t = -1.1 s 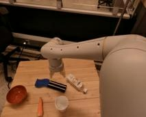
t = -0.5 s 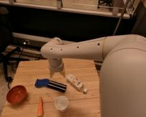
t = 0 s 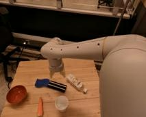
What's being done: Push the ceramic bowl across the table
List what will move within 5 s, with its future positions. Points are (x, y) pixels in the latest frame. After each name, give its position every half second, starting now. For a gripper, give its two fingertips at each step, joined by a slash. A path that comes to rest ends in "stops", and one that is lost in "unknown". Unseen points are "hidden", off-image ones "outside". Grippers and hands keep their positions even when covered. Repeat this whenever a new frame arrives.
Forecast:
robot's right gripper: (51, 77)/(65, 76) (51, 77)/(65, 76) (47, 79)/(61, 76) (26, 87)/(42, 81) (12, 92)/(24, 86) (9, 95)/(10, 94) (8, 95)/(10, 94) (16, 92)/(18, 92) (8, 96)/(9, 96) outside outside

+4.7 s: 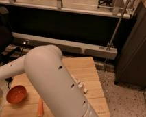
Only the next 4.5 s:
red ceramic bowl: (17, 95) (17, 95) (17, 94) (18, 94) (18, 94) (20, 92) (24, 90) (31, 85) (37, 80) (43, 76)
robot's right gripper: outside outside/(0, 108) (4, 104)/(5, 103) (2, 103)/(3, 102) outside (2, 108)/(4, 107) (11, 102)/(12, 101) (18, 96)/(19, 95) (24, 88)/(25, 88) (31, 82)/(32, 81)

